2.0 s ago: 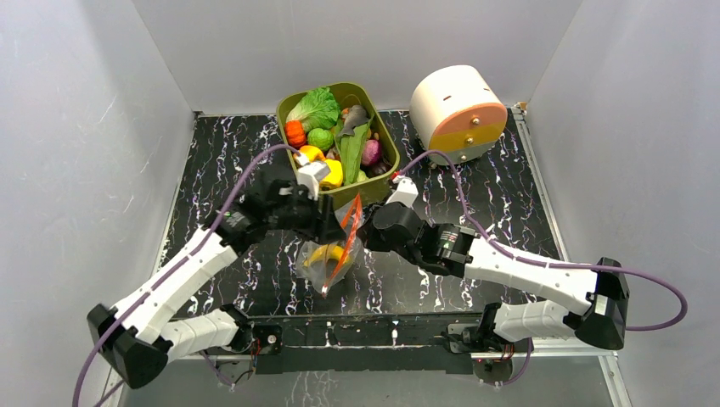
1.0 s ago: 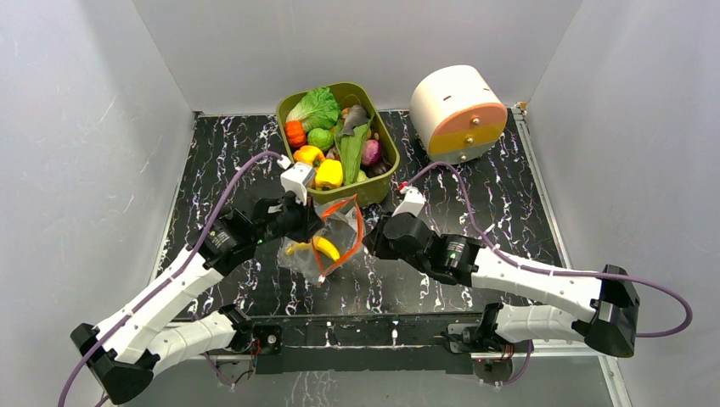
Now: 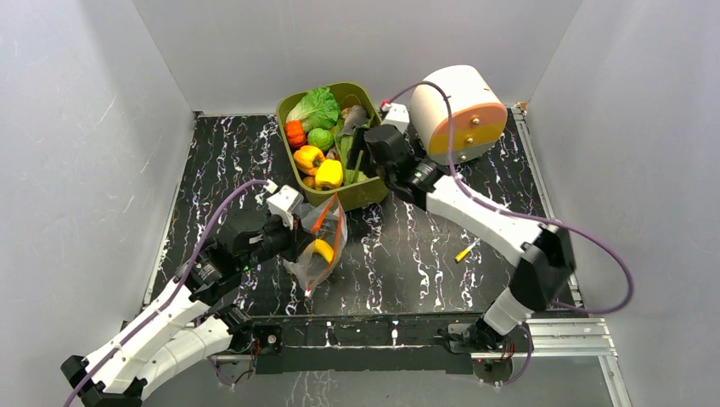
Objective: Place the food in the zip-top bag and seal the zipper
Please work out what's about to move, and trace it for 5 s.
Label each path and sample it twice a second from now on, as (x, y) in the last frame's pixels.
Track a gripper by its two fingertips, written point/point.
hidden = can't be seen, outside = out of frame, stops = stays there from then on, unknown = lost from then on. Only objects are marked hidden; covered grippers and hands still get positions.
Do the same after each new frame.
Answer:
clear zip-top bag with orange zipper: (317, 244) (318, 244) (318, 245) (318, 245) (319, 246) (326, 250) (333, 255) (335, 258) (341, 263) stops
yellow banana: (316, 247) (316, 248) (317, 248) (317, 248) (318, 250) (323, 256) (330, 262) (331, 262) (339, 266) (345, 270) (342, 273)
long green leafy vegetable: (352, 150) (352, 152) (352, 153) (353, 147) (360, 128) (373, 131) (378, 154) (360, 183) (324, 188) (319, 187) (328, 212)
robot's left gripper: (315, 235)/(315, 235) (314, 235)/(314, 235) (313, 235)/(313, 235) (313, 235)/(313, 235) (317, 237)/(317, 237) (324, 244)/(324, 244) (330, 242)/(330, 242) (334, 244)/(334, 244) (340, 244)/(340, 244) stops
robot's right gripper: (350, 154)/(372, 156) (338, 152)/(360, 153) (344, 152)/(353, 152) (345, 148)/(353, 148) (355, 139)/(364, 138) (370, 159)/(378, 155) (377, 188)/(382, 179) (364, 203)/(367, 191) (326, 216)/(327, 204) (324, 213)/(326, 201) (345, 243)/(350, 213)

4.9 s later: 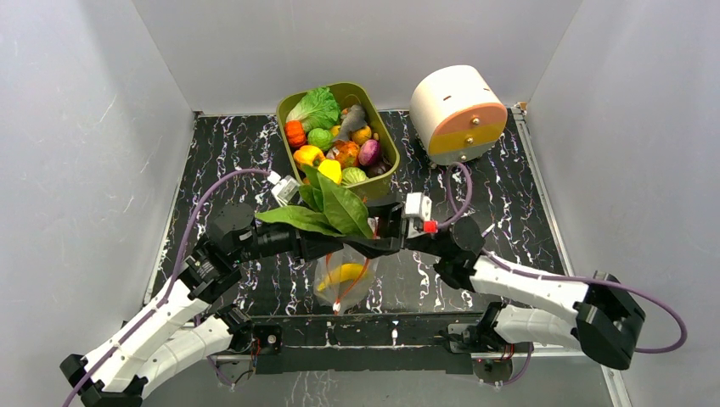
clear zip-top bag with orange zipper: (343, 268) (345, 268) (343, 268) (339, 269) (327, 274) (330, 270) (325, 274) (323, 276) (324, 276) (329, 272) (335, 266)
yellow banana: (342, 273) (343, 274) (341, 276) (333, 279) (313, 282) (319, 272) (312, 273) (309, 277) (309, 275) (314, 271) (324, 267)
long green leafy vegetable: (326, 209) (332, 221) (345, 234) (366, 248) (370, 265) (372, 276) (368, 279) (368, 279) (367, 280) (365, 277) (359, 270)
robot's right gripper: (336, 234)/(340, 211) (345, 247)/(348, 218) (341, 242)/(341, 232) (344, 250)/(343, 241) (359, 269)/(357, 237) (366, 276)/(363, 246) (374, 278)/(375, 249) (370, 272)/(381, 253) (366, 285)/(383, 268) (375, 283)/(376, 283) (371, 274)/(371, 274)

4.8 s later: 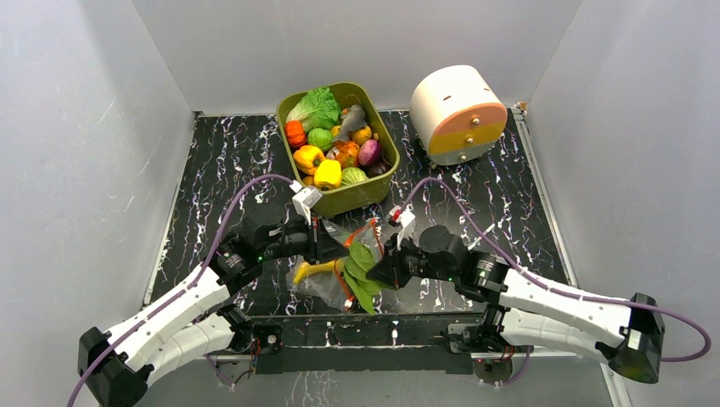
clear zip-top bag with orange zipper: (332, 269) (343, 260) (350, 253) (350, 263) (352, 272) (351, 271) (349, 269) (329, 261) (309, 252) stops
yellow banana: (318, 269) (338, 264) (354, 261) (360, 274) (360, 284) (359, 284) (359, 282) (332, 268) (306, 255) stops
long green leafy vegetable: (361, 274) (355, 259) (348, 246) (345, 262) (352, 277) (352, 278) (344, 277) (324, 270) (303, 263) stops
robot's left gripper: (349, 251)/(349, 251) (352, 249)/(352, 249) (356, 248)/(356, 248) (352, 244)/(352, 244) (347, 243)/(347, 243) (334, 248)/(334, 248) (322, 245)/(322, 245) (302, 230)/(302, 230) (307, 233)/(307, 233) stops
robot's right gripper: (367, 274)/(367, 274) (351, 265)/(351, 265) (347, 263)/(347, 263) (335, 266)/(349, 263) (366, 267)/(384, 263) (384, 227)/(407, 217) (379, 175)/(404, 169) (365, 147)/(383, 147) stops

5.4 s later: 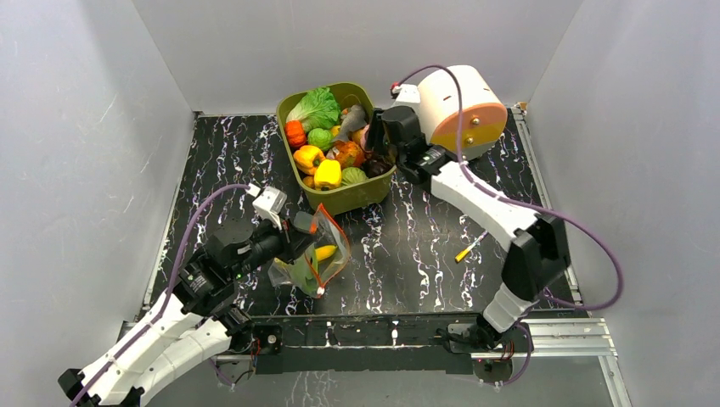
clear zip-top bag with orange zipper: (312, 254) (319, 254) (320, 256) (322, 258) (323, 259) stops
yellow banana: (309, 256) (314, 258) (315, 261) (315, 263) (317, 266) (320, 268) stops
long green leafy vegetable: (305, 266) (312, 269) (315, 271) (319, 272) (321, 273) (323, 273) (321, 272) stops
purple onion: (371, 138) (380, 164) (360, 211) (343, 251) (344, 251) (345, 252) (344, 252) (343, 253) (341, 257) stops
robot's left gripper: (316, 235)/(316, 235) (323, 235)/(323, 235) (325, 235)/(325, 235) (328, 236)/(328, 236) (330, 237)/(330, 237) (330, 238)/(330, 238) (327, 240)/(327, 240) (320, 242)/(320, 242) (320, 245)/(320, 245) stops
robot's right gripper: (369, 133)/(384, 134) (382, 163)/(395, 159) (376, 200)/(387, 192) (351, 246)/(358, 235) (340, 252)/(348, 241) (340, 252)/(355, 233) (336, 234)/(355, 218) (332, 185)/(358, 180) (325, 143)/(345, 147) (338, 135)/(352, 144) (340, 132)/(351, 142)

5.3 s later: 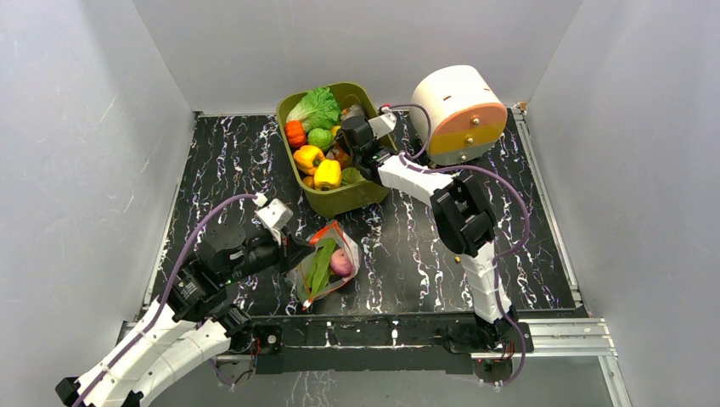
clear zip-top bag with orange zipper: (326, 263) (326, 263) (325, 262) (326, 261) (326, 260) (326, 259) (325, 259) (326, 258) (329, 257) (336, 257) (341, 258)
yellow banana: (324, 271) (324, 271) (324, 271) (324, 271) (324, 271) (324, 270) (324, 269) (323, 270) (324, 273) (331, 276) (337, 279)
long green leafy vegetable: (319, 269) (319, 268) (319, 266) (321, 265) (322, 263) (323, 261) (324, 260) (324, 265) (326, 271) (335, 273) (340, 275)
purple onion: (341, 262) (340, 262) (339, 260) (340, 260) (342, 259) (344, 258) (344, 257) (346, 253) (348, 248) (351, 245) (354, 245)
gray toy fish: (352, 123) (354, 118) (360, 106) (366, 111) (374, 141) (372, 186) (370, 229) (365, 233) stops
robot's left gripper: (315, 246)/(315, 246) (314, 246)/(314, 246) (316, 246)/(316, 246) (315, 245)/(315, 245) (319, 241)/(319, 241) (319, 236)/(319, 236) (322, 235)/(322, 235) (326, 236)/(326, 236) (332, 235)/(332, 235) (336, 234)/(336, 234) (339, 234)/(339, 234)
robot's right gripper: (340, 131)/(343, 133) (343, 133)/(343, 133) (352, 115)/(353, 115) (366, 129)/(366, 129) (384, 172)/(384, 172) (396, 225)/(397, 225) (393, 253)/(393, 253) (382, 250)/(382, 250) (380, 234)/(380, 234) (382, 235)/(382, 235) (370, 239)/(370, 239)

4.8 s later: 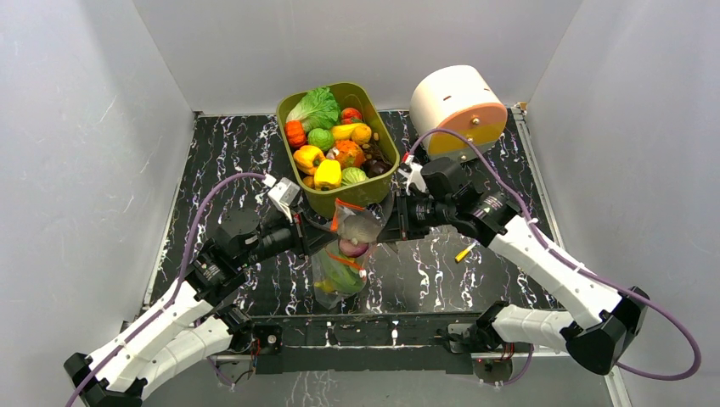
purple onion: (353, 244) (355, 248) (357, 252) (360, 257) (362, 261) (360, 260) (357, 258) (355, 257) (351, 256) (348, 255) (345, 254)
gray toy fish: (363, 228) (358, 234) (353, 240) (347, 247) (342, 253) (341, 251) (340, 248) (340, 244) (338, 244) stops
robot's left gripper: (337, 234)/(337, 234) (339, 234)/(339, 234) (342, 237)/(342, 237) (340, 238)/(340, 238) (338, 239)/(338, 239) (337, 239)/(337, 239) (329, 236)/(329, 236) (325, 235)/(325, 235) (324, 233)/(324, 233) (320, 239)/(320, 239) (320, 240)/(320, 240)
robot's right gripper: (379, 239)/(379, 239) (360, 242)/(361, 242) (347, 254)/(350, 254) (343, 250)/(357, 247) (368, 240)/(381, 237) (375, 248)/(385, 245) (370, 220)/(370, 220) (380, 223)/(380, 223) (374, 219)/(388, 215) (349, 165)/(369, 160) (326, 160)/(349, 153)

